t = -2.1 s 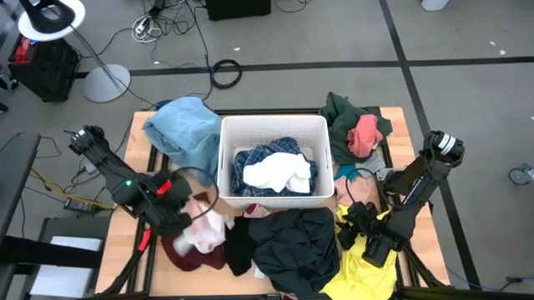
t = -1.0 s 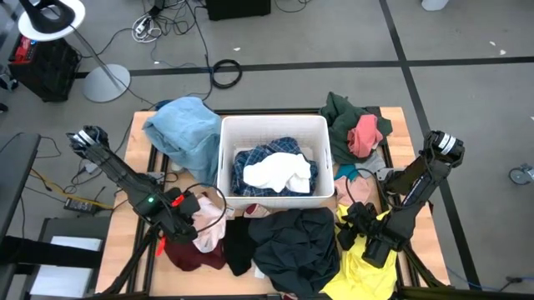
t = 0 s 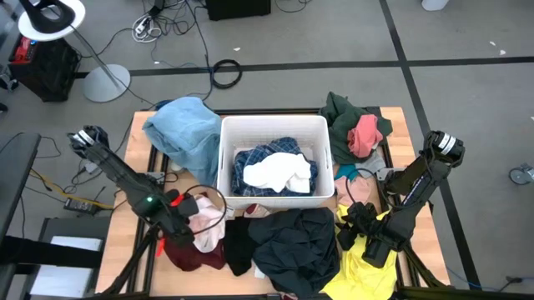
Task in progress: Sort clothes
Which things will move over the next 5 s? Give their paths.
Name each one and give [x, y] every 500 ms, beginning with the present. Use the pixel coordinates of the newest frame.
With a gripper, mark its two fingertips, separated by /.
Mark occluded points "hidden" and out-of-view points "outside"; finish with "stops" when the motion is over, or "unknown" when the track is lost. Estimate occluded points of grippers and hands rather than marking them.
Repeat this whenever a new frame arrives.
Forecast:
pale pink cloth: [206, 225] [206, 225] [208, 221] [211, 217] [213, 212] [235, 181] [255, 157] [266, 164] stops
robot's left gripper: [190, 222]/[190, 222] [201, 210]/[201, 212] [203, 207]/[206, 215] [205, 213]/[205, 214] [205, 194]/[205, 194] [205, 149]/[205, 149] [246, 133]/[246, 133] [274, 144]/[276, 149] [267, 147]/[268, 156] [233, 170]/[233, 179] [213, 193]/[213, 201]
robot's right gripper: [336, 224]/[342, 218] [336, 224]/[342, 218] [336, 224]/[342, 218] [336, 224]/[342, 218] [336, 223]/[341, 218] [336, 223]/[341, 218] [336, 223]/[341, 218] [336, 223]/[342, 217] [336, 224]/[342, 218] [327, 241]/[330, 232] [294, 246]/[294, 237]

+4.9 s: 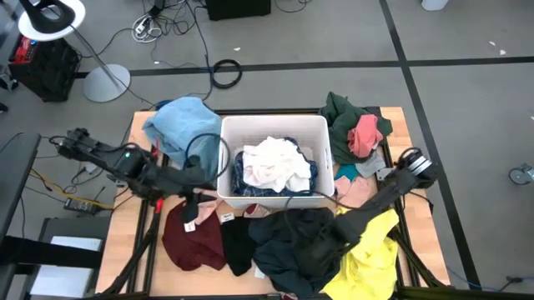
dark navy garment: [295, 249] [295, 249] [287, 230] [279, 211] [246, 140] [269, 148] [273, 165] [273, 166] [275, 167] [280, 168] [283, 169]
robot's left gripper: [217, 190]/[217, 198] [213, 199]/[213, 207] [215, 195]/[215, 203] [212, 194]/[213, 202] [212, 195]/[212, 203] [209, 193]/[210, 201] [214, 200]/[215, 208] [212, 207]/[213, 214] [197, 205]/[199, 211] [195, 213]/[195, 213] [201, 207]/[201, 207]
robot's right gripper: [299, 247]/[300, 239] [286, 244]/[286, 237] [291, 216]/[292, 216] [275, 167]/[275, 166] [278, 46]/[279, 45] [272, 96]/[272, 95] [257, 145]/[258, 143] [259, 165]/[264, 156] [264, 159]/[270, 147] [303, 163]/[309, 149] [310, 169]/[318, 156]

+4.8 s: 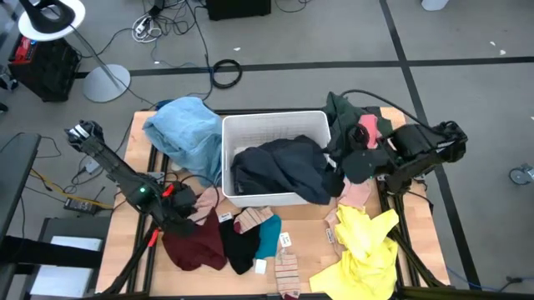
pink socks: [204, 207] [206, 190] [208, 173] [217, 166] [237, 171] [253, 176] [251, 175] stops
striped pink socks: [287, 273] [287, 273] [287, 273] [287, 273] [287, 273] [287, 273] [287, 273] [287, 273] [287, 273] [286, 265] [283, 223]
robot's left gripper: [197, 211]/[197, 211] [201, 198]/[201, 198] [201, 169]/[201, 169] [221, 146]/[221, 147] [251, 153]/[251, 154] [263, 158]/[264, 165] [255, 174]/[256, 181] [237, 206]/[237, 214] [224, 217]/[224, 224] stops
robot's right gripper: [314, 166]/[321, 152] [321, 178]/[329, 164] [330, 210]/[339, 199] [330, 219]/[340, 212] [325, 217]/[334, 210] [323, 221]/[332, 213] [315, 231]/[321, 221] [291, 243]/[295, 230] [290, 255]/[293, 242] [288, 255]/[289, 248] [298, 229]/[298, 228]

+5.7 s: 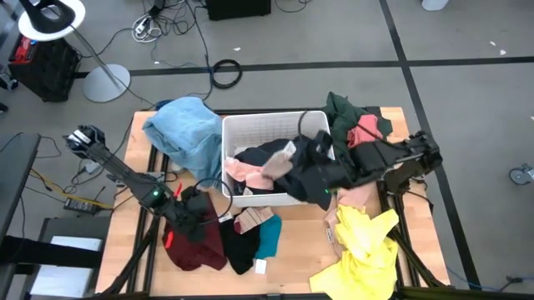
striped pink socks: [278, 163] [278, 152] [282, 153] stops
maroon beanie: [194, 234] [194, 234] [194, 235] [196, 230] [200, 195] [222, 176] [236, 167] [243, 173] [244, 177] stops
robot's left gripper: [210, 215]/[211, 221] [201, 222]/[203, 227] [200, 225]/[200, 225] [194, 215]/[194, 215] [198, 187]/[198, 187] [220, 150]/[220, 150] [252, 126]/[252, 126] [273, 139]/[273, 139] [275, 148]/[277, 154] [250, 135]/[251, 142] [211, 139]/[214, 146]
robot's right gripper: [289, 157]/[289, 157] [287, 149]/[291, 143] [301, 157]/[307, 145] [316, 168]/[322, 156] [323, 194]/[328, 183] [318, 227]/[322, 218] [313, 231]/[316, 224] stops

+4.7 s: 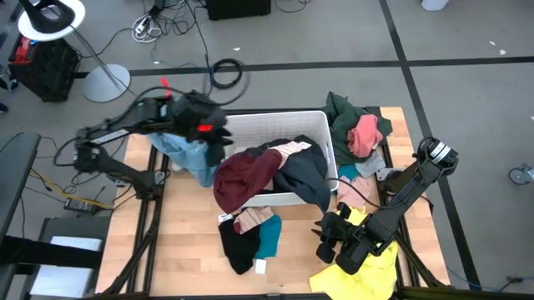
light blue shirt: [186, 137] [186, 137] [186, 137] [186, 137] [186, 137] [186, 137] [186, 136] [186, 126] [186, 116] [231, 131] [248, 143]
robot's left gripper: [231, 135]/[233, 142] [198, 139]/[201, 145] [191, 140]/[197, 144] [184, 137]/[197, 144] [188, 148]/[201, 159] [188, 142]/[200, 153] [188, 148]/[189, 149] [173, 130]/[174, 131] [166, 95]/[166, 95] [225, 109]/[225, 110] [266, 143]/[267, 144]

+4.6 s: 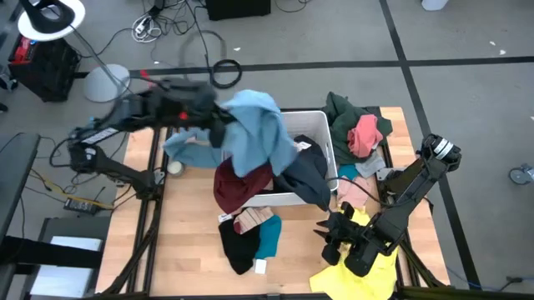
light blue shirt: [240, 134] [250, 146] [250, 145] [249, 144] [250, 144] [252, 143] [253, 142] [253, 142] [254, 142] [258, 142] [265, 142]
robot's left gripper: [237, 116]/[238, 117] [268, 148]/[269, 149] [273, 167]/[274, 169] [273, 162]/[275, 170] [274, 149]/[276, 158] [236, 129]/[239, 139] [199, 144]/[203, 152] [192, 147]/[197, 154] [198, 139]/[204, 145] [201, 133]/[201, 133] [222, 96]/[222, 96]

